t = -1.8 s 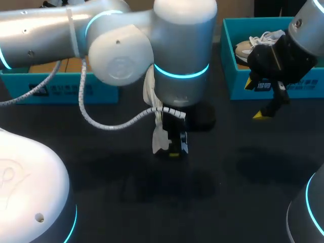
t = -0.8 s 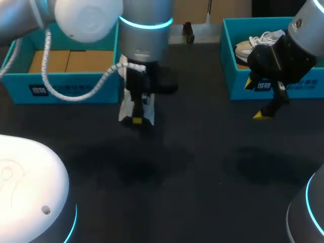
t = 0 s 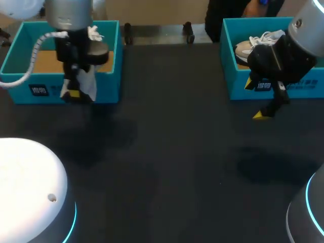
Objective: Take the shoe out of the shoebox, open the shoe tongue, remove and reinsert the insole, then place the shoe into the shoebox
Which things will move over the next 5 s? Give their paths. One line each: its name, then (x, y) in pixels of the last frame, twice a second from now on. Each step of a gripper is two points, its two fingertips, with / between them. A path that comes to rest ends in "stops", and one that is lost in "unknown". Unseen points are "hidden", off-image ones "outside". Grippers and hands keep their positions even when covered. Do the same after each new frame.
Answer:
white sneaker with black logo: (83, 64) (53, 57) (39, 47) (28, 39) (24, 37) (20, 35) (18, 32) (28, 32) (35, 32) (36, 41) (40, 44)
robot's left gripper: (77, 93)/(76, 96) (46, 85)/(45, 88) (24, 76)/(23, 78) (16, 64)/(14, 66) (11, 62)/(9, 65) (11, 62)/(9, 64) (2, 56)/(0, 59) outside outside outside outside

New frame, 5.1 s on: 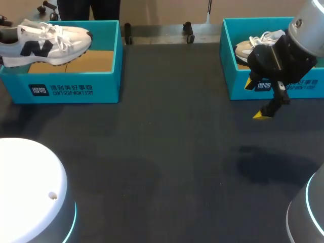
white sneaker with black logo: (40, 44) (45, 39) (52, 42) (57, 47) (61, 53) (64, 59) (65, 65) (65, 69) (66, 72) stops
robot's left gripper: outside (1, 41)/outside (10, 42)/(6, 42) (19, 49)/(15, 49) (24, 57)/(20, 57) (26, 64)/(23, 64) (26, 71)/(22, 70) (26, 75)/(22, 74) (26, 79)/(23, 78) (28, 81)/(24, 80) (35, 80)/(20, 78)

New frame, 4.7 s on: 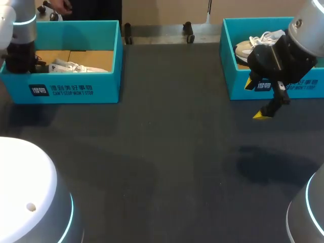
robot's left gripper: (30, 81)/(24, 80) (39, 77)/(16, 74) (38, 64)/(14, 62) (36, 51)/(10, 52) (34, 49)/(8, 53) (31, 52)/(4, 59) (29, 54)/(1, 62) stops
robot's right gripper: (257, 118)/(249, 91) (257, 118)/(249, 91) (257, 118)/(249, 91) (261, 117)/(256, 92) (273, 88)/(279, 68) (281, 66)/(295, 53) (282, 58)/(298, 49) (287, 56)/(305, 49) (288, 36)/(312, 34) (287, 28)/(311, 25) (297, 29)/(312, 27)

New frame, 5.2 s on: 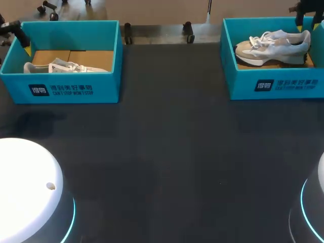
white and beige sneaker: (272, 49) (272, 49) (272, 49) (272, 49) (272, 47) (274, 43) (278, 36) (278, 27) (278, 18) (271, 14) (262, 22)
robot's right gripper: (301, 30)/(312, 29) (300, 33)/(312, 31) (302, 35)/(316, 33) (301, 42)/(314, 41) (305, 46)/(311, 45) (308, 46)/(311, 46) (314, 37)/(317, 36) (316, 27)/(319, 26) (318, 13)/(321, 12) (314, 8)/(318, 7) (307, 16)/(311, 15)

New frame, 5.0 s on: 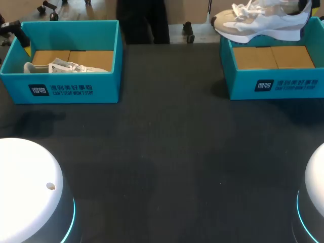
white and beige sneaker: (262, 22) (248, 33) (227, 45) (204, 63) (185, 81) (172, 92) (171, 92) (173, 102) (181, 125) (179, 145) (172, 157)
robot's right gripper: (307, 16)/(311, 15) (296, 27)/(300, 26) (278, 38)/(282, 37) (259, 58)/(263, 57) (243, 75)/(247, 75) (231, 89)/(235, 89) (231, 89)/(235, 88) (231, 98)/(235, 98) (240, 123)/(244, 122) (233, 139)/(237, 139) (223, 150)/(227, 149)

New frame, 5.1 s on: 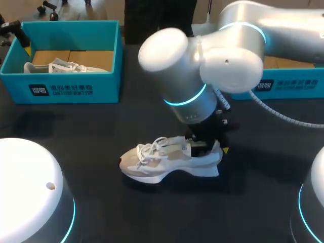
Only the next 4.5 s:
white and beige sneaker: (171, 160) (164, 164) (163, 166) stops
robot's right gripper: (222, 152)/(225, 151) (213, 157)/(217, 156) (210, 160)/(213, 160) (202, 160)/(219, 158) (194, 152)/(223, 149) (190, 144)/(222, 140) (197, 145)/(228, 131) (194, 144)/(224, 129) (191, 142)/(212, 117) (198, 144)/(205, 113)

